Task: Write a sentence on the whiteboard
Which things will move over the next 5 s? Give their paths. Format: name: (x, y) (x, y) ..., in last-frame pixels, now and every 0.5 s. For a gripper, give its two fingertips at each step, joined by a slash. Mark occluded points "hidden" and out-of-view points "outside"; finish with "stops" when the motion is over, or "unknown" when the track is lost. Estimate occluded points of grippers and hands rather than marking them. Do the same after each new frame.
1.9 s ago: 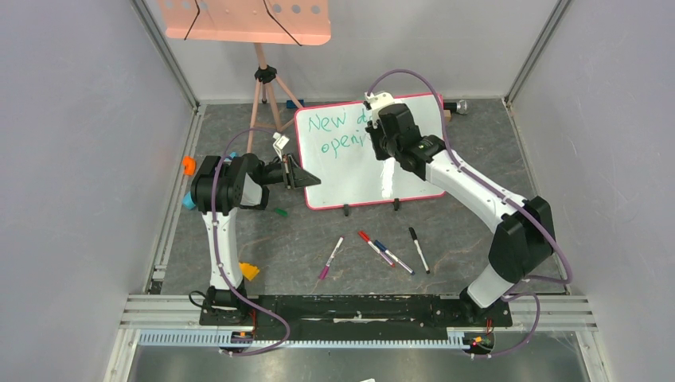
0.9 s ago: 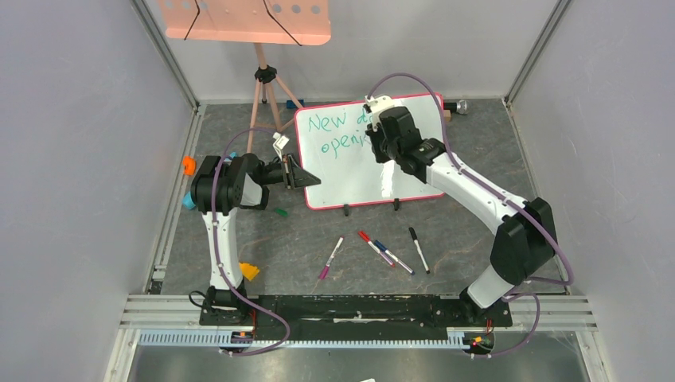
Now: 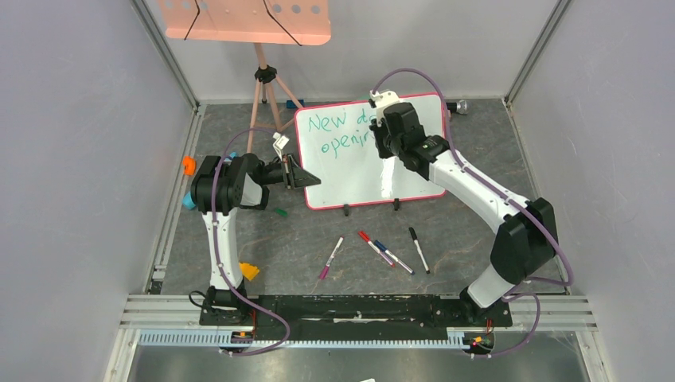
green marker with white barrel: (378, 134) (380, 139) (383, 138) (386, 133) (384, 130) (382, 133) (383, 135) (384, 134) (384, 132) (386, 139) (387, 149)
robot's right gripper: (380, 143)/(381, 142) (382, 150)/(383, 149) (384, 149)/(386, 148) (388, 138)/(390, 138) (387, 140)/(389, 139) (383, 143)/(385, 142) (387, 145)/(388, 145) (388, 143)/(389, 142) (387, 141)/(389, 140) (389, 148)/(391, 148) (389, 159)/(390, 159)

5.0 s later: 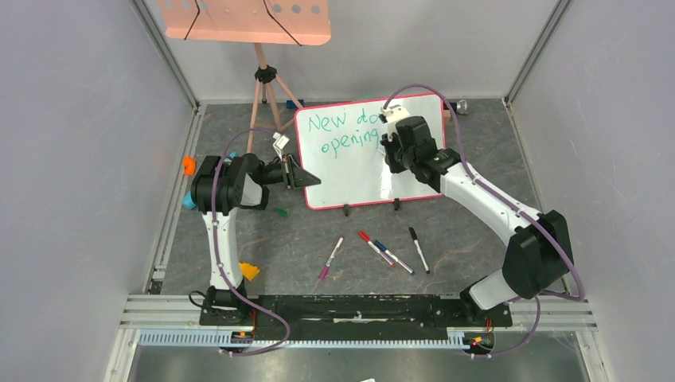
green marker with white barrel: (387, 149) (384, 149) (391, 152) (411, 150) (416, 152) (405, 151) (398, 150) (396, 148) (402, 143) (402, 147) (399, 150)
robot's left gripper: (320, 180)/(320, 180) (320, 180)/(320, 180) (320, 179)/(320, 180) (317, 175)/(319, 178) (308, 177)/(311, 180) (292, 178)/(298, 181) (287, 177)/(294, 180) (281, 177)/(287, 179) (277, 176)/(285, 179) (250, 185)/(272, 189) (235, 194)/(262, 198)
robot's right gripper: (389, 159)/(390, 158) (382, 160)/(383, 159) (386, 151)/(388, 151) (413, 154)/(414, 154) (418, 156)/(420, 156) (400, 154)/(402, 153) (396, 155)/(398, 155) (394, 152)/(396, 151) (400, 146)/(402, 145) (403, 154)/(405, 154) (401, 155)/(403, 154)

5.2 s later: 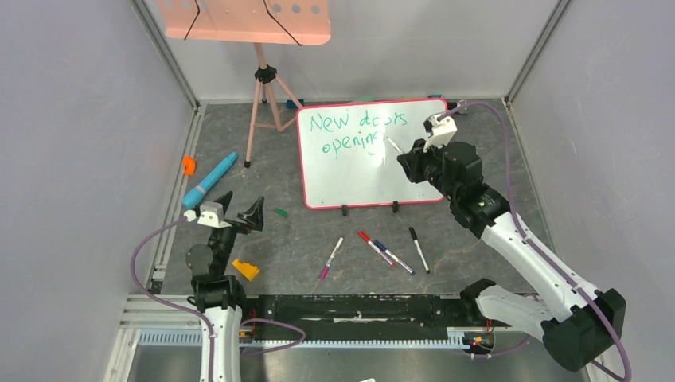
green marker with white barrel: (399, 150) (396, 158) (395, 161) (397, 161) (400, 160) (401, 160) (389, 171) (378, 183) (365, 195) (346, 212) (339, 219)
green marker cap: (281, 212) (281, 212) (281, 212) (281, 212) (281, 212) (281, 212) (290, 209) (299, 205) (308, 204) (309, 224) (310, 225)
robot's left gripper: (232, 192)/(260, 197) (232, 194)/(260, 197) (223, 191)/(238, 180) (228, 193)/(240, 168) (255, 213)/(271, 191) (266, 222)/(279, 203) (279, 219)/(283, 214) (281, 209)/(281, 209) (310, 206)/(310, 206) (308, 225)/(308, 225) (310, 226)/(310, 226)
robot's right gripper: (400, 156)/(402, 155) (396, 166)/(398, 165) (397, 168)/(399, 167) (398, 167)/(400, 166) (401, 167)/(403, 166) (403, 167)/(405, 166) (404, 167)/(406, 166) (394, 182)/(395, 181) (364, 199)/(366, 198) (351, 216)/(352, 215) (344, 222)/(345, 221)

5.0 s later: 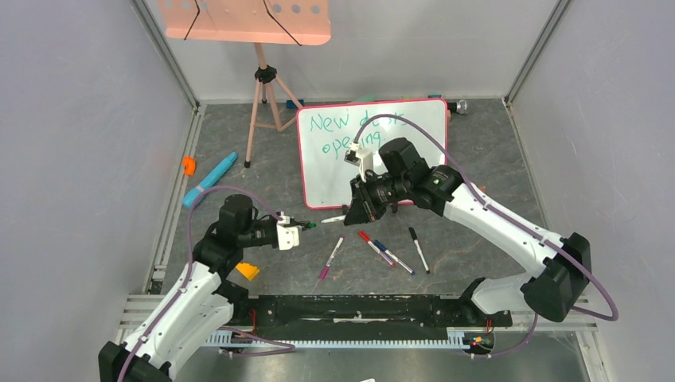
green marker with white barrel: (340, 218) (333, 221) (332, 223) (332, 224) (330, 227) (330, 230) (333, 235) (333, 236) (350, 226) (353, 242) (353, 244)
green marker cap: (310, 225) (311, 226) (312, 227) (312, 227) (311, 230) (314, 233) (319, 241) (321, 244) (335, 228) stops
robot's left gripper: (310, 226)/(310, 226) (310, 227)/(310, 227) (311, 227)/(311, 227) (311, 227)/(311, 227) (311, 230)/(311, 230) (312, 237)/(312, 237) (324, 240)/(324, 240) (322, 250)/(322, 250) (320, 212)/(334, 236) (302, 200)/(325, 220) (282, 200)/(310, 212)
robot's right gripper: (345, 222)/(346, 221) (341, 223)/(342, 222) (341, 225)/(342, 224) (341, 225)/(341, 225) (331, 228)/(332, 227) (327, 234)/(328, 233) (335, 237)/(336, 235) (332, 246)/(333, 245) (346, 229)/(347, 228) (351, 231)/(364, 222) (390, 192)/(409, 185)

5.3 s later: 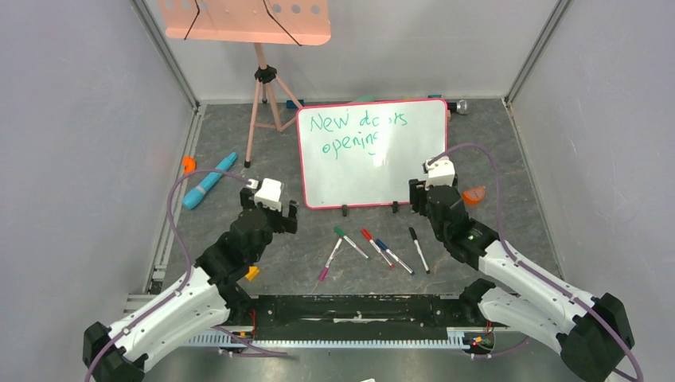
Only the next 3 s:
robot's left gripper: (265, 197)/(296, 205) (242, 204)/(272, 204) (237, 196)/(265, 196) (243, 187)/(269, 188) (234, 184)/(262, 184) (244, 183)/(272, 186) (240, 180)/(267, 180)
robot's right gripper: (413, 190)/(436, 187) (459, 188)/(482, 194) (466, 201)/(484, 206) (460, 190)/(480, 191) (452, 185)/(484, 187) stops

